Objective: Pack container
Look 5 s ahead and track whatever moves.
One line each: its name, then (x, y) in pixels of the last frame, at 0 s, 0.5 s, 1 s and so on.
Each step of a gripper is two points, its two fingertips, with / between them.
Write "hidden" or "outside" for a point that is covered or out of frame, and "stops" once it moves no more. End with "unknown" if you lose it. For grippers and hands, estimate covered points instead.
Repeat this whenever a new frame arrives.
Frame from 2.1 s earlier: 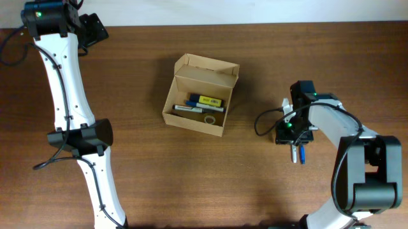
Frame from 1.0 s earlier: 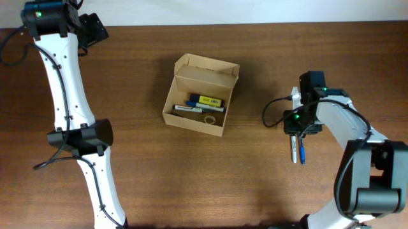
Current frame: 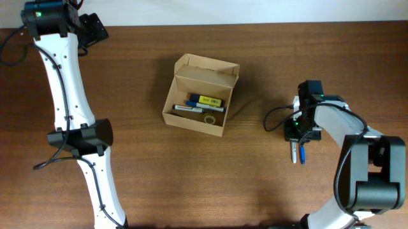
grey marker with black cap: (293, 143) hidden hidden hidden (203, 109) stops
blue pen: (301, 143) hidden hidden hidden hidden hidden (301, 143) (301, 143) (302, 143) (303, 142) (285, 78)
robot's right gripper: (293, 141)/(293, 141) (286, 120)/(287, 120) (213, 66)/(213, 65) (198, 91)/(198, 91) (199, 102)/(200, 100) (201, 86)/(210, 73) (321, 35)/(344, 29) (301, 119)/(317, 120) (296, 145)/(310, 146) (303, 148)/(303, 148) (277, 78)/(278, 78)

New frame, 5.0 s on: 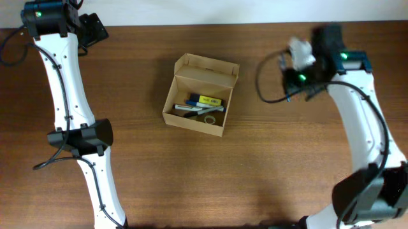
cardboard box with lid: (201, 95) (201, 95) (201, 95) (201, 95) (201, 95) (201, 95) (199, 94) (197, 94) (195, 95) (195, 94) (195, 89)
blue pen: (285, 78) (198, 92) (196, 107) (195, 110) stops
robot's left gripper: (68, 53)/(99, 37) (68, 53)/(99, 37) (68, 53)/(99, 37) (68, 52)/(99, 37) (81, 48)/(107, 33) (122, 47)/(122, 47) (139, 59)/(139, 59) (144, 64)/(144, 64) (164, 72)/(164, 72) (167, 80)/(167, 80) (173, 64)/(173, 64)
robot's right gripper: (277, 78)/(278, 78) (204, 94)/(204, 94) (203, 112)/(204, 111) (197, 81)/(207, 68) (251, 36)/(251, 36) (265, 64)/(265, 64) (236, 87)/(236, 87) (223, 82)/(223, 82) (225, 81)/(225, 81) (225, 83)/(225, 83) (223, 74)/(223, 74)

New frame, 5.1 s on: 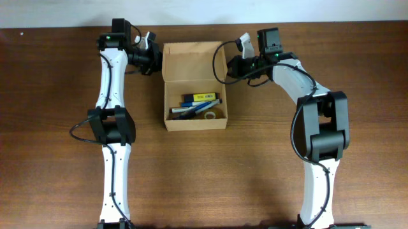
cardboard box with lid: (194, 87) (194, 86) (193, 85) (193, 99) (194, 105) stops
robot's left gripper: (174, 62)/(174, 62) (174, 50)/(174, 50) (174, 49)/(174, 49) (174, 54)/(174, 54) (179, 52)/(179, 52) (167, 88)/(167, 88) (167, 103)/(167, 103) (160, 88)/(160, 88) (112, 54)/(112, 54) (87, 130)/(95, 129) (61, 155)/(108, 148)
robot's right gripper: (222, 70)/(222, 70) (218, 64)/(218, 64) (218, 56)/(218, 56) (213, 63)/(213, 63) (214, 85)/(214, 85) (213, 90)/(213, 90) (216, 107)/(216, 107) (226, 85)/(226, 85) (281, 47)/(281, 47) (338, 124)/(338, 124) (312, 144)/(358, 139)

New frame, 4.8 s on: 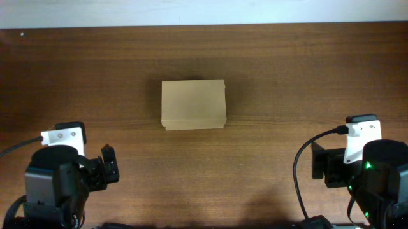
robot's left gripper: (61, 155)/(108, 148) (61, 155)/(108, 148) (61, 155)/(108, 148) (61, 155)/(108, 148) (61, 155)/(108, 148) (61, 155)/(108, 148) (61, 155)/(108, 148) (66, 138)/(109, 127) (71, 139)/(106, 125) (77, 146)/(111, 133) (84, 151)/(117, 138)
robot's right gripper: (312, 144)/(357, 139) (312, 144)/(358, 139) (322, 128)/(370, 128) (314, 139)/(352, 143) (294, 146)/(327, 148) stops

